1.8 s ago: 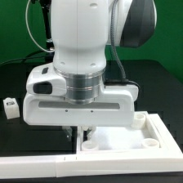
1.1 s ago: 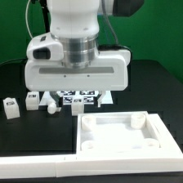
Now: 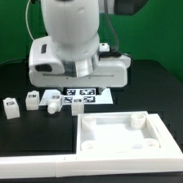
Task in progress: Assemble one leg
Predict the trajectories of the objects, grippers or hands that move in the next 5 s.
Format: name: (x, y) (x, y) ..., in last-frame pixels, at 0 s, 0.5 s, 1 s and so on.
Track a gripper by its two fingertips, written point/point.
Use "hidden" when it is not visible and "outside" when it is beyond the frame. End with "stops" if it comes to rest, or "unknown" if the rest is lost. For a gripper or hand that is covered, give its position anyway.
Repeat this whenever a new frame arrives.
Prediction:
white table leg with tags: (77, 105) (77, 105) (77, 105) (77, 105) hidden hidden (85, 91) (108, 84) (131, 85) (137, 95) (139, 105)
gripper: (67, 93)/(95, 93) (72, 90)/(98, 91) (67, 100)/(92, 101) (66, 101)/(91, 102) (66, 104)/(87, 105) (70, 105)/(81, 105) (81, 79)/(94, 79) (92, 83)/(106, 83) (126, 74)/(141, 73) (132, 82)/(148, 81) (127, 89)/(143, 88)

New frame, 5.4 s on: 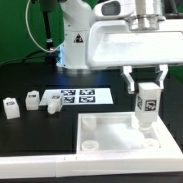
white table leg with tags: (148, 106) (152, 115) (152, 121) (153, 124) (154, 126) (154, 126) (153, 126) (153, 126) (153, 126) (153, 126) (151, 126)
gripper: (139, 92)/(155, 91) (142, 99)/(158, 98) (144, 106)/(159, 105) (145, 109)/(160, 108) (145, 112)/(160, 111) (138, 113)/(166, 111) (134, 112)/(169, 109) (144, 113)/(181, 109) (134, 113)/(169, 111) (140, 112)/(162, 112) (145, 111)/(161, 114)

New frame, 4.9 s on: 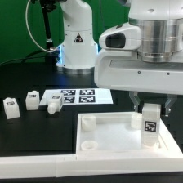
gripper: (144, 111)/(160, 113) (151, 111)/(162, 116) (149, 109)/(163, 119) (138, 111)/(172, 117) (139, 115)/(176, 114) (147, 114)/(163, 116) (150, 114)/(160, 120) (149, 113)/(163, 120) (135, 118)/(170, 121) (141, 121)/(171, 120) (148, 120)/(164, 122)

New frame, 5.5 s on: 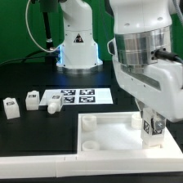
gripper: (148, 119)/(156, 125) (142, 119)/(165, 126) (138, 122)/(174, 124) (138, 124)/(169, 123) (145, 123)/(161, 125) (146, 122)/(154, 127) (143, 120)/(161, 129) (137, 121)/(170, 125) (139, 124)/(164, 124) (143, 124)/(157, 126) (148, 121)/(150, 127)

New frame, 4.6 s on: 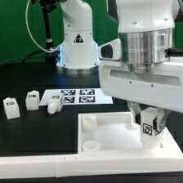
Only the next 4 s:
gripper: (143, 123)/(156, 127) (149, 120)/(149, 127) (143, 119)/(158, 129) (141, 119)/(172, 127) (132, 124)/(168, 125) (142, 123)/(157, 125) (145, 120)/(151, 126) (148, 120)/(149, 127) (152, 107)/(154, 120)

